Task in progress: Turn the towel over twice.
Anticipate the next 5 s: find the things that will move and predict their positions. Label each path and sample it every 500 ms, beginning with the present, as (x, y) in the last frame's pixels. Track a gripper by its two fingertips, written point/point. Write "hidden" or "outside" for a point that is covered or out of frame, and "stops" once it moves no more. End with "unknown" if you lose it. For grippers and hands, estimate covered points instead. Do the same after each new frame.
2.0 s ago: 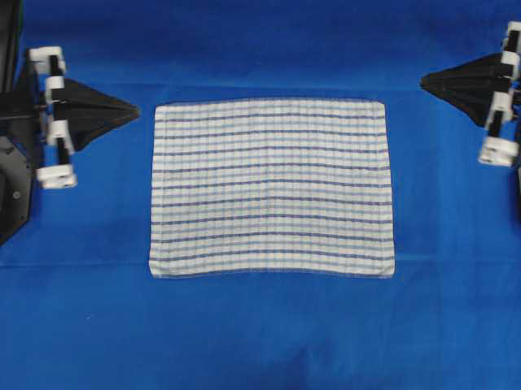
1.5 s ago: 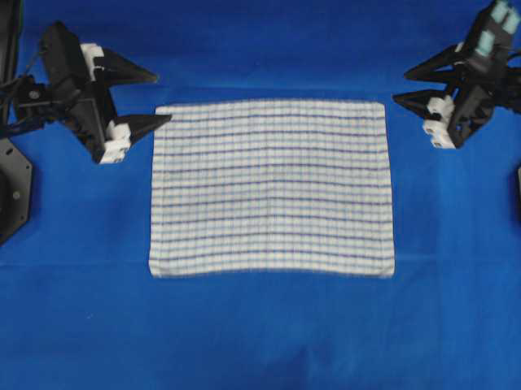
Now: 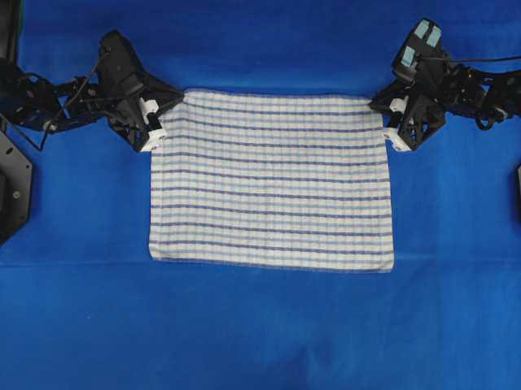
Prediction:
white towel with blue stripes: (271, 181) (275, 134) (279, 86) (283, 51) (283, 67) (279, 116) (275, 158) (273, 178) (271, 183) stops
robot's left gripper: (174, 99)/(176, 103) (173, 90)/(175, 94) (158, 21)/(161, 25) outside (146, 8)/(149, 13) (152, 133)/(153, 138) (159, 225)/(159, 229) (161, 252)/(161, 256) (161, 235)/(161, 265) (165, 193)/(159, 245) (129, 139)/(125, 195)
robot's right gripper: (374, 111)/(381, 99) (386, 78)/(394, 68) (419, 10)/outside outside (455, 2)/outside (421, 134)/(426, 123) (403, 236)/(406, 223) (392, 258)/(395, 244) (388, 269)/(395, 235) (388, 228)/(387, 177) (434, 158)/(438, 103)

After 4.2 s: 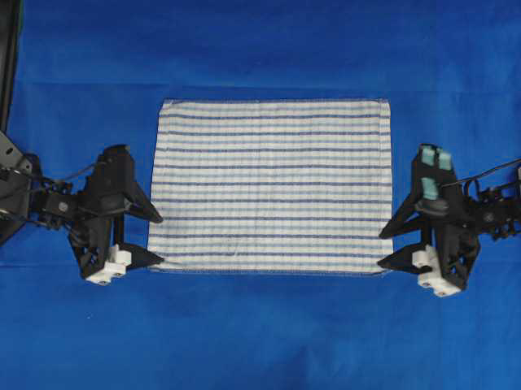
white towel with blue stripes: (271, 187) (271, 187) (271, 187) (271, 187) (271, 187) (271, 186) (271, 186) (275, 165) (284, 115) (291, 55) (292, 39)
robot's left gripper: (160, 220)/(160, 266) (158, 162)/(152, 217) (114, 137)/(109, 193) (118, 115)/(120, 169) (151, 82)/(167, 126) (168, 76)/(187, 114) (174, 92)/(179, 103) (177, 98)/(178, 101) (178, 25)/(180, 28) outside outside
robot's right gripper: (382, 273)/(384, 227) (408, 185)/(409, 130) (439, 167)/(441, 113) (427, 147)/(435, 99) (384, 113)/(404, 75) (373, 111)/(395, 80) (379, 103)/(387, 92) (378, 101)/(385, 90) (407, 24)/(417, 14) outside outside

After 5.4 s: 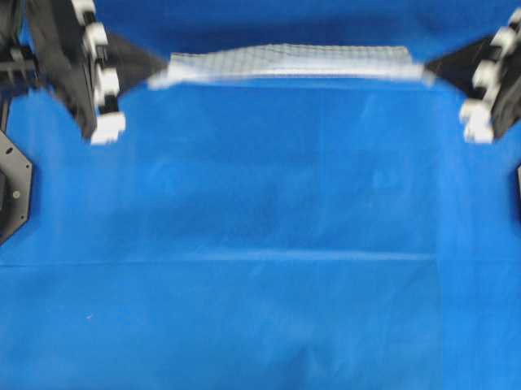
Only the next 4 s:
white towel with blue stripes: (289, 63) (280, 135) (273, 169) (272, 172) stops
robot's left gripper: (167, 65)/(168, 69) (165, 192)/(165, 196) (165, 250)/(165, 254) (165, 247)/(165, 253) (171, 221)/(166, 266) (162, 158)/(157, 210) (122, 119)/(120, 175) (113, 120)/(111, 176) (85, 128)/(82, 182)
robot's right gripper: (425, 75)/(433, 63) (398, 197)/(403, 185) (385, 251)/(390, 238) (382, 252)/(386, 239) (370, 254)/(380, 206) (401, 192)/(408, 134) (425, 162)/(434, 102) (440, 153)/(450, 93) (471, 162)/(478, 106)

